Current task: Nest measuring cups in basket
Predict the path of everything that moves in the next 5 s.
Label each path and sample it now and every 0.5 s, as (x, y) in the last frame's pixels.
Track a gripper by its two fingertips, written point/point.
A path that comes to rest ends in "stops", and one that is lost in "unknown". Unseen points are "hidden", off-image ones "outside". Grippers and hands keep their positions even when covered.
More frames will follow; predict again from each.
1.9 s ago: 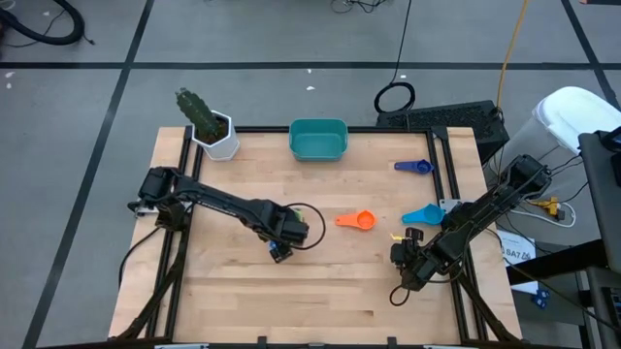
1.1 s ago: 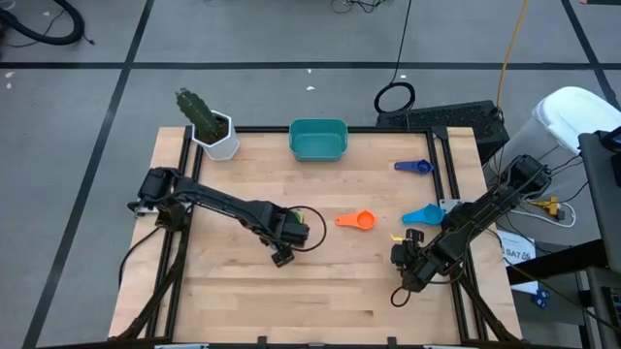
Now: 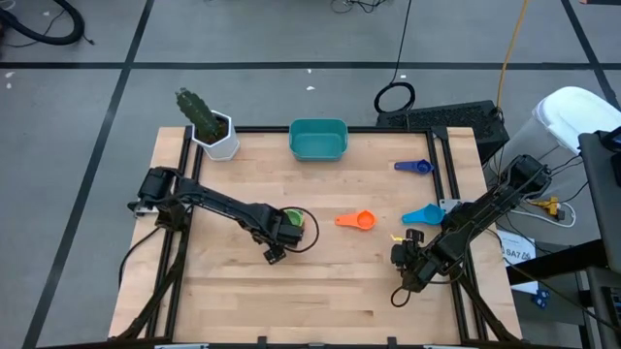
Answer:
robot's left gripper: (259, 227)/(270, 248) (264, 234)/(275, 255) (263, 233)/(277, 253) (269, 226)/(284, 244) (270, 229)/(283, 244) (273, 234)/(279, 240) (269, 230)/(282, 247) (282, 216)/(295, 235) (311, 198)/(324, 222) (312, 189)/(322, 216) (306, 181)/(315, 208)
robot's right gripper: (397, 272)/(398, 259) (397, 272)/(398, 259) (397, 272)/(398, 259) (397, 272)/(397, 260) (397, 272)/(397, 260) (397, 272)/(397, 260) (396, 272)/(397, 260) (389, 261)/(391, 248) (377, 233)/(379, 220) (404, 198)/(410, 187) (415, 211)/(422, 201)

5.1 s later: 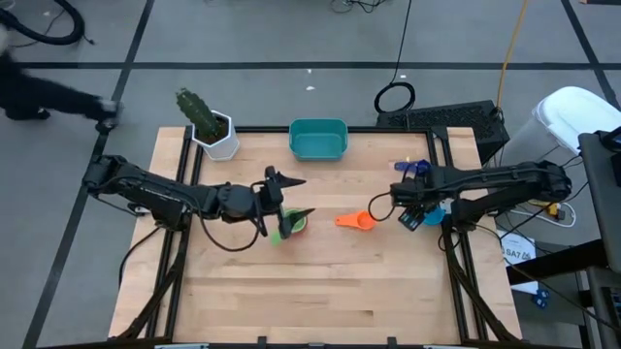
robot's left gripper: (307, 183)/(315, 210) (306, 171)/(315, 197) (308, 176)/(315, 203) (308, 185)/(315, 213) (308, 189)/(314, 216) (307, 204)/(311, 233) (306, 200)/(311, 229) (305, 207)/(308, 237) stops
robot's right gripper: (415, 212)/(423, 202) (416, 211)/(425, 202) (421, 212)/(428, 202) (427, 214)/(432, 202) (429, 224)/(433, 212) (430, 227)/(433, 215) (411, 218)/(416, 207) (418, 207)/(424, 196) (427, 207)/(431, 195) (432, 211)/(433, 199) (426, 214)/(428, 203)

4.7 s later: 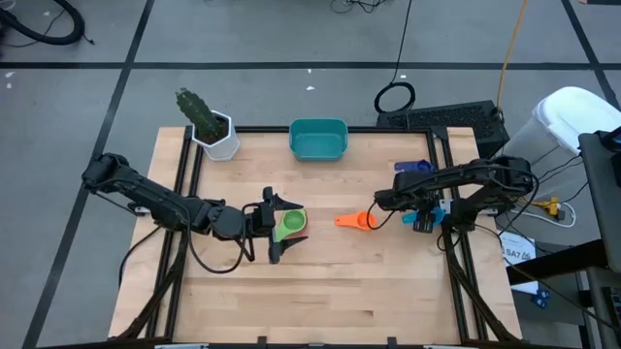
orange measuring cup: (357, 220) (357, 220) (357, 220) (357, 220) (357, 220) (358, 220) (361, 218) (369, 208) (378, 204) (386, 200) hidden
light blue measuring cup: (425, 215) (416, 216) (408, 214) (396, 211) (387, 209) (384, 208) (383, 207) (391, 208) stops
robot's right gripper: (433, 212)/(434, 200) (427, 215)/(429, 203) (410, 214)/(412, 203) (384, 206)/(386, 195) (372, 209)/(374, 197) (370, 233)/(370, 220) (372, 230)/(371, 219) (374, 218)/(374, 218) (385, 207)/(385, 207) (394, 211)/(394, 211) (393, 216)/(393, 216)

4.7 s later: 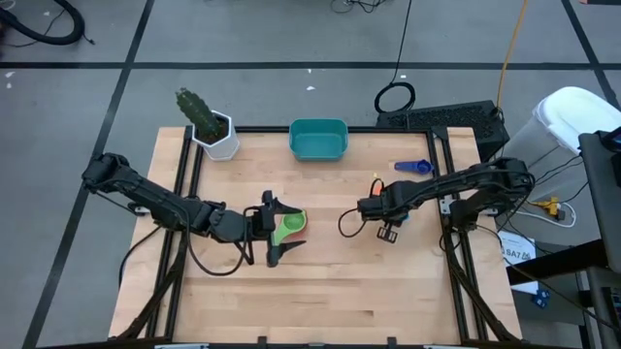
orange measuring cup: (390, 199) hidden hidden hidden (382, 204) (341, 212) (306, 224) (290, 219) (281, 220) (285, 221) (291, 222)
robot's left gripper: (303, 212)/(306, 241) (303, 212)/(306, 241) (303, 212)/(306, 241) (303, 212)/(306, 241) (303, 212)/(306, 241) (298, 207)/(301, 238) (264, 194)/(264, 226) (263, 193)/(263, 225) (263, 193)/(263, 225) (267, 197)/(267, 229) (270, 199)/(270, 231)
robot's right gripper: (392, 215)/(392, 215) (393, 217)/(393, 215) (391, 221)/(394, 212) (395, 222)/(398, 213) (383, 212)/(384, 212) (351, 218)/(351, 218) (316, 223)/(316, 223) (304, 222)/(304, 222) (294, 221)/(294, 221) (294, 222)/(294, 222) (301, 224)/(301, 224)

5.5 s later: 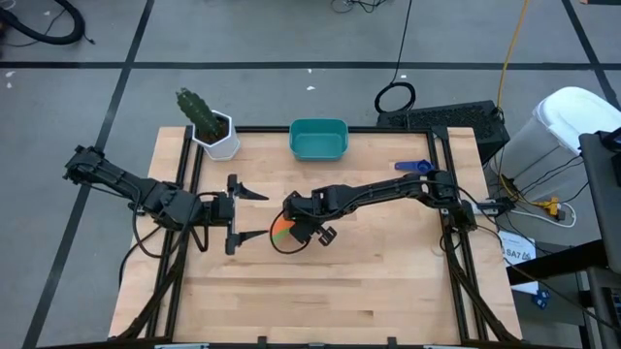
green measuring cup: (292, 225) (293, 223) (295, 225) (296, 227) (294, 227) (294, 228) (299, 226) (299, 219) (304, 219) (310, 218) (316, 217)
orange measuring cup: (289, 221) (290, 220) (292, 222) (294, 224) (292, 224) (291, 225) (296, 222) (296, 216) (301, 216) (307, 216) (313, 215)
light blue measuring cup: hidden (288, 218) (290, 221) (292, 223) (290, 223) (290, 223) (294, 221) (294, 215) (299, 214) (305, 214) (312, 214)
robot's right gripper: (300, 224)/(298, 223) (300, 226)/(295, 221) (302, 226)/(296, 219) (308, 228)/(302, 221) (304, 228)/(298, 221) (300, 233)/(295, 226) (307, 232)/(302, 225) (310, 227)/(305, 219) (318, 227)/(313, 220) (336, 228)/(332, 220) (335, 225)/(331, 218)

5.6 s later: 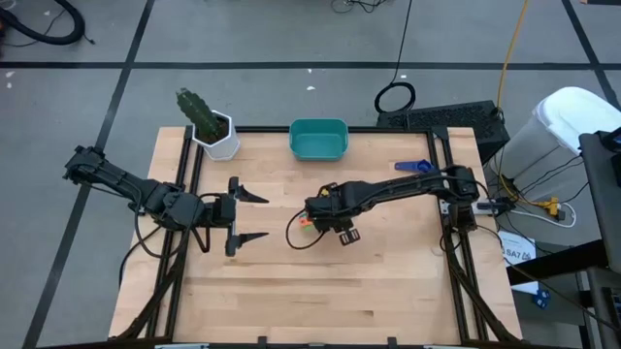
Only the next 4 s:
robot's right gripper: (335, 220)/(332, 212) (357, 183)/(356, 174) (392, 164)/(394, 155) (405, 166)/(407, 158) (418, 170)/(421, 163) (419, 178)/(421, 171) (418, 178)/(421, 171) (419, 167)/(423, 161) (413, 168)/(417, 161)

